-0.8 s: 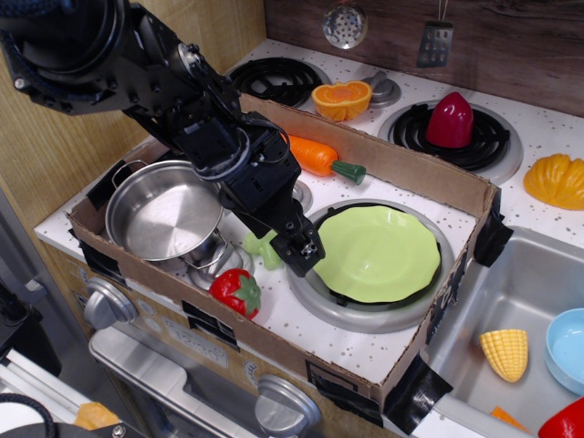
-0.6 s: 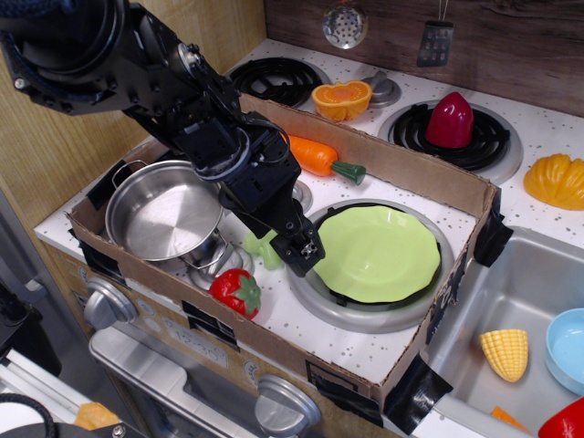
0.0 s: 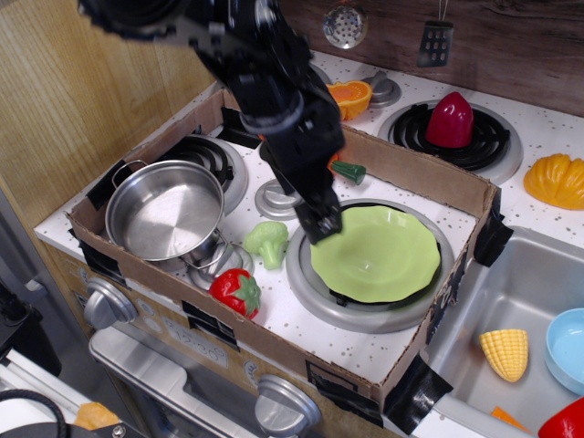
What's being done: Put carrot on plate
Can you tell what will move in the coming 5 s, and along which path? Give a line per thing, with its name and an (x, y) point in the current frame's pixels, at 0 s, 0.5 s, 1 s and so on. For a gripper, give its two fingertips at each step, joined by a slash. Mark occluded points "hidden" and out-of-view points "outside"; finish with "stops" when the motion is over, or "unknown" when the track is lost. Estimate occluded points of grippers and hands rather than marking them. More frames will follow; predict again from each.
orange toy carrot: (314, 157) (314, 157) (314, 157) (314, 157) (313, 157) (313, 157) (309, 157) (298, 165) (308, 195) (346, 225) (378, 225)
black robot gripper: (322, 240)/(329, 228) (323, 223)/(336, 194) (322, 208)/(341, 167) (319, 198)/(346, 155) (327, 197)/(356, 161) (339, 193)/(357, 170) (343, 194)/(355, 180) (343, 207)/(354, 191) (360, 234)/(370, 215) (400, 255)/(408, 235) (425, 266)/(431, 244)

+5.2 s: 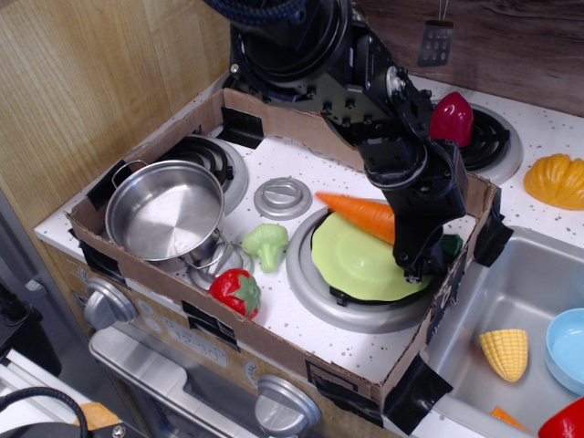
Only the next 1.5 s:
black robot gripper: (433, 272)/(439, 248) (398, 252)/(417, 221) (368, 206)/(380, 184) (372, 206)/(384, 184)

